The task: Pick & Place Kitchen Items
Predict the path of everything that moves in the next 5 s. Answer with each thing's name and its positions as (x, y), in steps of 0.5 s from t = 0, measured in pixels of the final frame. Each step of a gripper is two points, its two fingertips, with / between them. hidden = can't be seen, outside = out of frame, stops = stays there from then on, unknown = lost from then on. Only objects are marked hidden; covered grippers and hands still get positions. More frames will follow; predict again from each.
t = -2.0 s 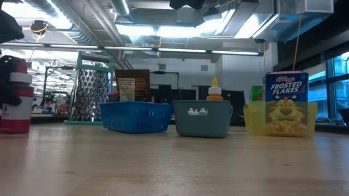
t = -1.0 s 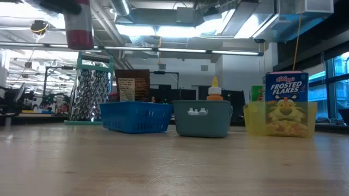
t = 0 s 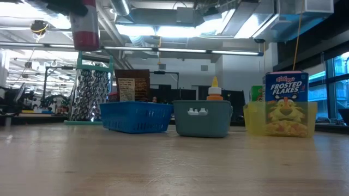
pink squeeze bottle: (84, 14) (101, 7) (105, 2) (105, 3) (105, 3) (108, 6) (144, 11) (199, 12) (244, 1) hidden hidden
robot's left gripper: (94, 19)/(86, 14) (108, 11)/(103, 6) (113, 4)/outside (112, 5)/outside (113, 4)/outside (114, 2)/outside (114, 0)/outside (112, 4)/outside (107, 11)/(96, 3) (106, 17)/(94, 12) (113, 20)/(105, 17)
robot's right gripper: outside outside outside outside outside outside outside/(118, 4) (180, 1)/(184, 2) outside outside outside

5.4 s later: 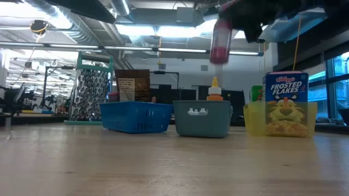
pink squeeze bottle: (221, 36) (207, 65) (206, 84) (204, 96) (200, 98) (197, 98) stops
robot's right gripper: (219, 16)/(217, 23) (201, 50)/(202, 54) (199, 69)/(202, 72) (198, 85)/(201, 87) (196, 91)/(199, 92) (191, 85)/(194, 87) (191, 85)/(195, 87) (190, 83)/(194, 85) (189, 86)/(192, 88) (187, 88)/(190, 90) (190, 89)/(194, 90)

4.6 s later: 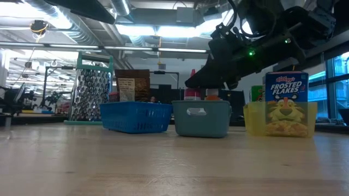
pink squeeze bottle: (193, 100) (196, 100) (196, 100) (194, 99) (193, 99) (197, 101) (204, 105) stops
robot's left gripper: (113, 21)/(105, 17) (111, 22)/(103, 17) (111, 22)/(102, 16) (111, 22)/(102, 16) (111, 22)/(102, 16) (111, 22)/(102, 16) (111, 22)/(102, 16) (109, 22)/(100, 15) (92, 12)/outside (15, 10)/outside outside
robot's right gripper: (187, 88)/(190, 90) (192, 89)/(196, 90) (188, 87)/(191, 88) (187, 86)/(190, 88) (187, 89)/(191, 90) (187, 91)/(192, 93) (186, 88)/(191, 90) (187, 78)/(192, 79) (176, 50)/(181, 51) (169, 27)/(174, 31) (170, 17)/(174, 25)

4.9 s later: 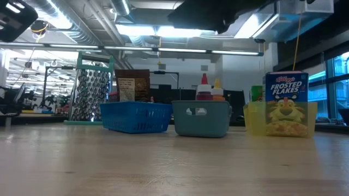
robot's left gripper: outside outside outside outside outside outside outside outside (7, 31)/outside outside outside
robot's right gripper: (169, 21)/(174, 26) outside/(172, 10) outside/(174, 1) outside outside outside outside outside outside outside outside

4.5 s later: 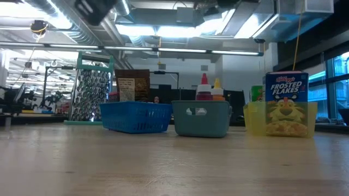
robot's left gripper: outside outside outside outside (173, 9)/outside (172, 13)/(168, 1) (172, 13)/(168, 1) (173, 8)/(171, 2) (155, 27)/(153, 23) (174, 33)/(172, 29) (179, 38)/(172, 16)
robot's right gripper: outside outside outside outside outside outside/(170, 1) outside/(183, 11) (192, 11)/(176, 19) outside/(190, 3) outside outside/(201, 6)

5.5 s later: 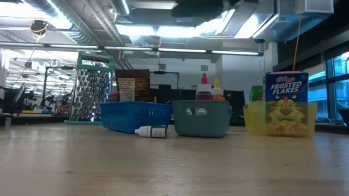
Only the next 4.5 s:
small dark dropper bottle with white cap: (152, 132) (152, 132) (152, 132) (152, 132) (152, 132) (152, 132) (151, 130) (150, 119) (149, 108) (148, 101)
robot's right gripper: (179, 1)/(173, 13) (149, 61)/(147, 66) (143, 99)/(142, 99) (142, 101)/(142, 101) (139, 127)/(139, 123) (140, 138)/(140, 133) (141, 137)/(141, 132) (142, 136)/(142, 134) (135, 122)/(135, 121) (149, 90)/(149, 89)

